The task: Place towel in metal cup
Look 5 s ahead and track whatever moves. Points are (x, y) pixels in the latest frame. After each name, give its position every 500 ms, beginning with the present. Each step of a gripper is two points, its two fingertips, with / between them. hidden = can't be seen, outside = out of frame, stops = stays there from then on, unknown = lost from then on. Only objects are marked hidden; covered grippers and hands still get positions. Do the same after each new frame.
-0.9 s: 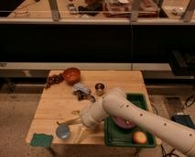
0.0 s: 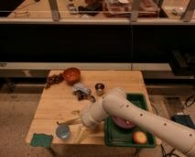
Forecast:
robot's right gripper: (74, 115)/(76, 141) (74, 115)/(76, 141) (74, 115)/(76, 141) (75, 114)/(77, 140) (78, 96)/(79, 118) (82, 81)/(82, 100) (85, 75)/(84, 93) (85, 76)/(84, 92) (83, 81)/(84, 96) (82, 87)/(82, 96) (82, 87)/(83, 95)

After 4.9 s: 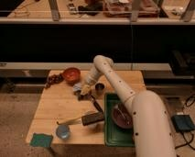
grey towel: (81, 89) (80, 88) (87, 84) (93, 81) (97, 79) (97, 82) (97, 84) (97, 85) stops
robot's right gripper: (82, 87)/(83, 96) (82, 90)/(82, 92) (84, 88)/(84, 89) (96, 81)/(96, 82) (103, 76)/(102, 76) (103, 82)/(103, 83) (100, 87)/(100, 88) (99, 87)/(99, 88) (98, 87)/(98, 89) (99, 83)/(99, 93) (99, 80)/(99, 96)

